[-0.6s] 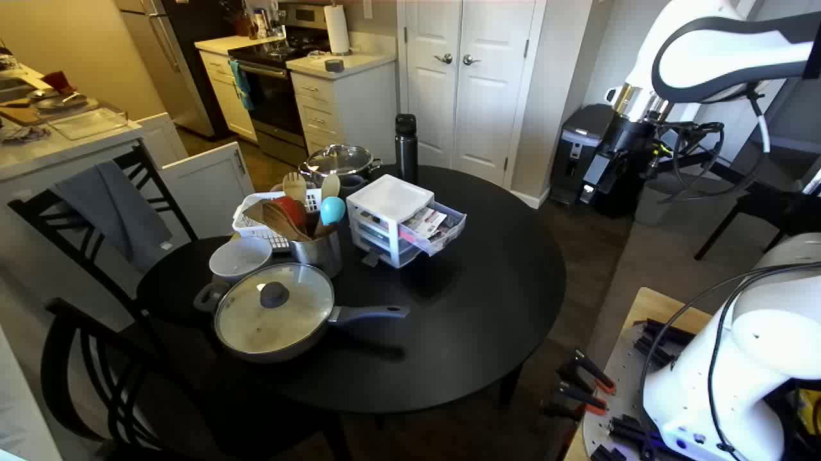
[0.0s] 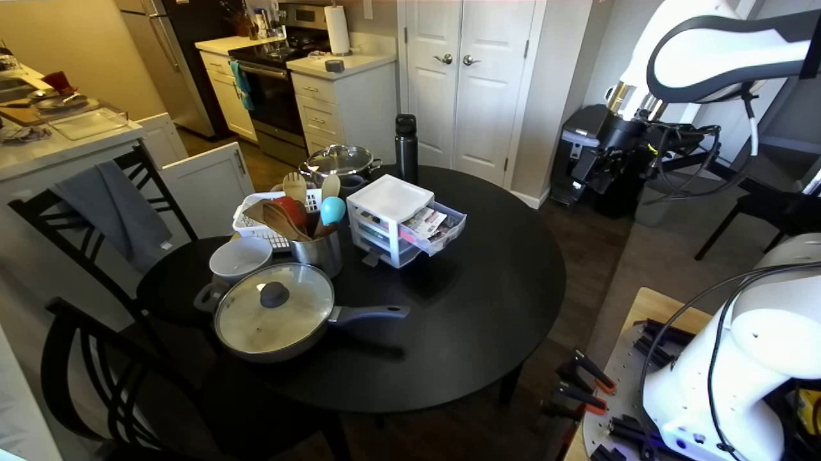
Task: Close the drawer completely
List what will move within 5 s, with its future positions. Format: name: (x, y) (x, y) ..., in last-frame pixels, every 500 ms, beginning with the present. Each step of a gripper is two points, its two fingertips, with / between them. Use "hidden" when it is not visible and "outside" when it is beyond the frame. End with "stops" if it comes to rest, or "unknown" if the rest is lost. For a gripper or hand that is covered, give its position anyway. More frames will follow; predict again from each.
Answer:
clear plastic drawer with papers: (426, 227) (426, 227) (426, 227) (426, 227) (426, 227) (426, 227) (423, 226) (418, 224) (410, 220) (400, 217) (394, 215)
black robot gripper: (568, 199)/(575, 193) (543, 213)/(548, 207) (517, 227)/(522, 220) (501, 230)/(506, 224) (484, 233)/(489, 228) (468, 235)/(473, 230) (455, 234)/(461, 229) (446, 231)/(451, 226) (437, 227)/(443, 222) (427, 221)/(433, 216) (422, 217)/(428, 212)

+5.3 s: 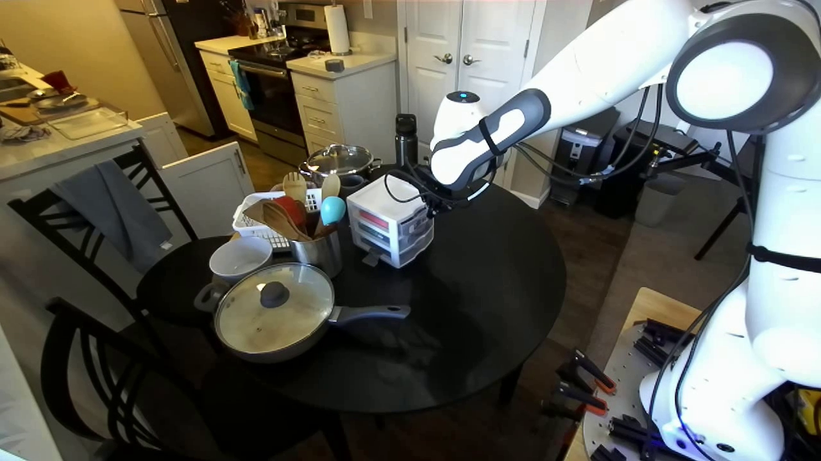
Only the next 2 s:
black robot gripper: (421, 216)/(426, 211) (421, 216)/(426, 211) (424, 215)/(429, 210) (439, 208)/(444, 203) (450, 202)/(455, 197)

